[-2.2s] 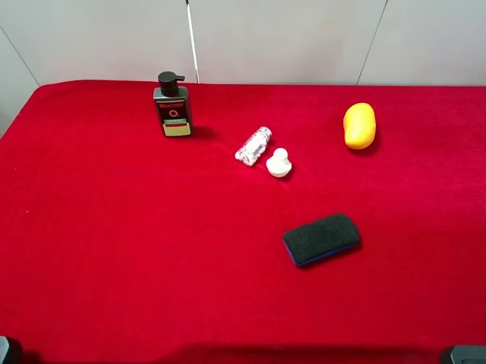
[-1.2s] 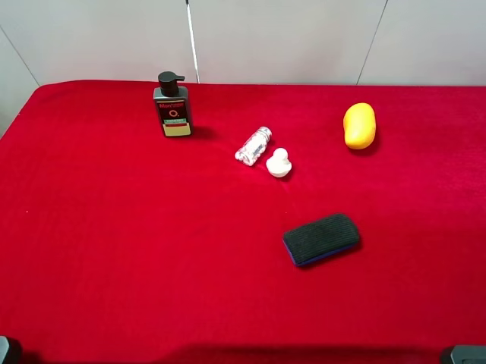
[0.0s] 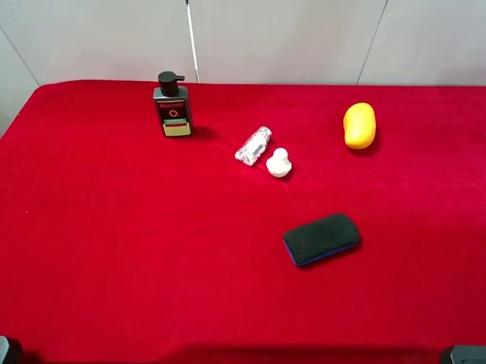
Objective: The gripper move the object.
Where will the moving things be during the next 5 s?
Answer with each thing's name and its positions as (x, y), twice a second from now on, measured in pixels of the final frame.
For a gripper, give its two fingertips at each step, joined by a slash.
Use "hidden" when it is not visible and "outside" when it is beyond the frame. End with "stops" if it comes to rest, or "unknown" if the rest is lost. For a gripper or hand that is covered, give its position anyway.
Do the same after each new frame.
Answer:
yellow mango: (359, 126) (359, 126) (359, 126) (359, 126) (359, 126) (359, 126) (359, 126) (360, 126) (364, 126) (368, 127) (369, 120)
black robot gripper: outside (476, 14)/(484, 14) (434, 28)/(480, 28) (386, 57)/(451, 58) (358, 85)/(414, 87) (344, 96)/(393, 98) (341, 114)/(387, 114) (342, 131)/(385, 127) (347, 140)/(381, 133) (350, 140)/(378, 133) (350, 133)/(379, 126)

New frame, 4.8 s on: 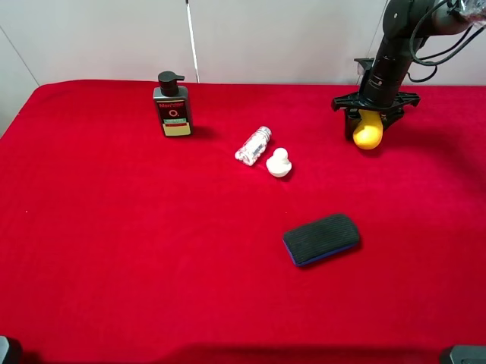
yellow mango: (368, 127) (370, 113) (367, 96) (362, 78) (332, 48) (271, 42) (186, 81) (165, 118) (212, 167) (233, 205) (248, 233)
black robot gripper: (350, 140)/(378, 133) (350, 125)/(380, 118) (345, 109)/(377, 103) (340, 93)/(372, 87) (306, 64)/(343, 55) (243, 61)/(284, 47) (157, 105)/(202, 82) (137, 146)/(185, 118) (188, 194)/(232, 161) (211, 226)/(251, 199) (228, 250)/(264, 227)

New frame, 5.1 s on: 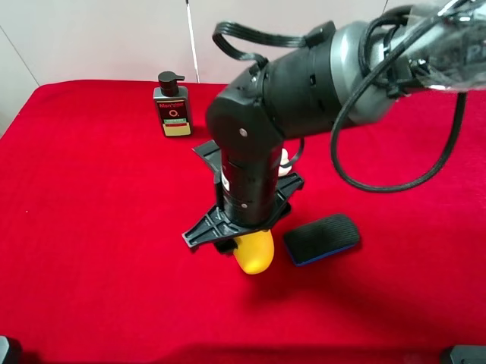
yellow mango: (250, 237) (262, 245) (263, 246) (257, 246) stops
black robot gripper: (230, 254)/(266, 231) (244, 261)/(278, 239) (246, 262)/(280, 241) (238, 264)/(278, 241) (229, 267)/(289, 240) (220, 257)/(282, 231) (210, 247)/(275, 222) (222, 232)/(289, 204) (250, 192)/(323, 161) (316, 141)/(396, 109) (393, 111)/(456, 73)

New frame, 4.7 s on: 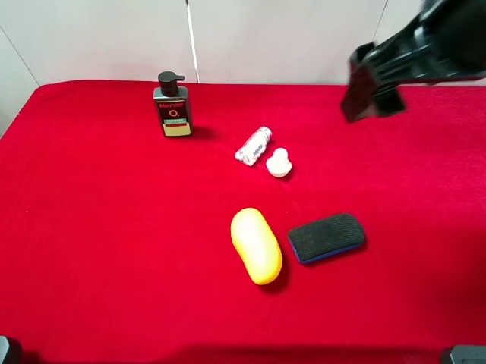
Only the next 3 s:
black robot gripper: (347, 121)/(431, 84) (430, 102)/(477, 65) outside outside outside outside outside

